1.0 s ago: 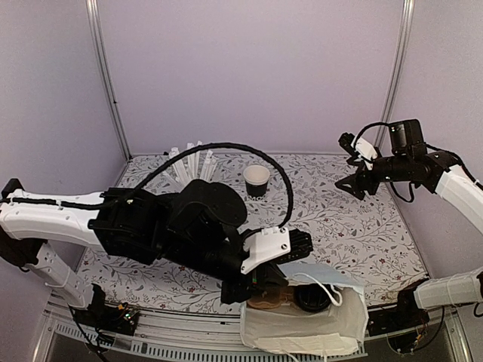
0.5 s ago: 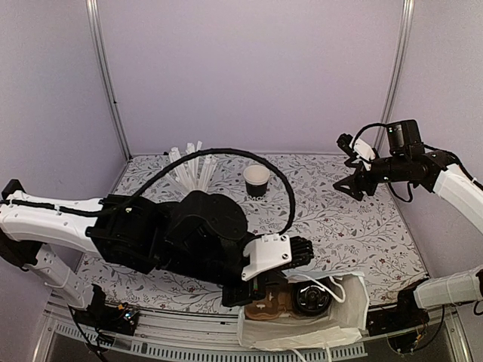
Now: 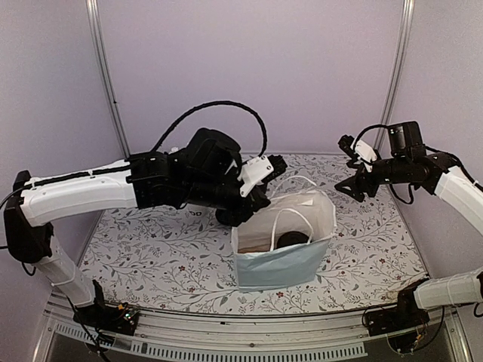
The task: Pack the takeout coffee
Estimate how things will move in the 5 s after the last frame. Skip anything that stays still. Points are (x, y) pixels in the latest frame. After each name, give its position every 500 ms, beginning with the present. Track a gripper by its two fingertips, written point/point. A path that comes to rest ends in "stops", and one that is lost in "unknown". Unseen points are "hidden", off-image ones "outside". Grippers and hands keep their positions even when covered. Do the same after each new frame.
light blue paper bag: (282, 241) (285, 217) (285, 213) stops
coffee cup with black lid: (291, 250) (291, 224) hidden hidden hidden hidden hidden hidden hidden hidden hidden
white wrapped straw: hidden (186, 179) (186, 179) (186, 179) (186, 179) (186, 177) (193, 168) (204, 158) (216, 147) hidden hidden
robot's left gripper: (268, 203)/(268, 203) (271, 177)/(273, 179) (243, 147)/(258, 161) (172, 164)/(191, 167) (180, 168)/(191, 169) (191, 166)/(191, 166) (184, 134)/(184, 134) (174, 107)/(174, 107) (185, 110)/(185, 110) (224, 138)/(224, 138) (260, 167)/(266, 172)
robot's right gripper: (336, 187)/(348, 165) (336, 189)/(348, 168) (353, 171)/(370, 154) (359, 182)/(377, 167) (357, 183)/(374, 168) (356, 183)/(374, 167) (356, 184)/(373, 169) (355, 185)/(372, 170) (354, 187)/(371, 172) stops

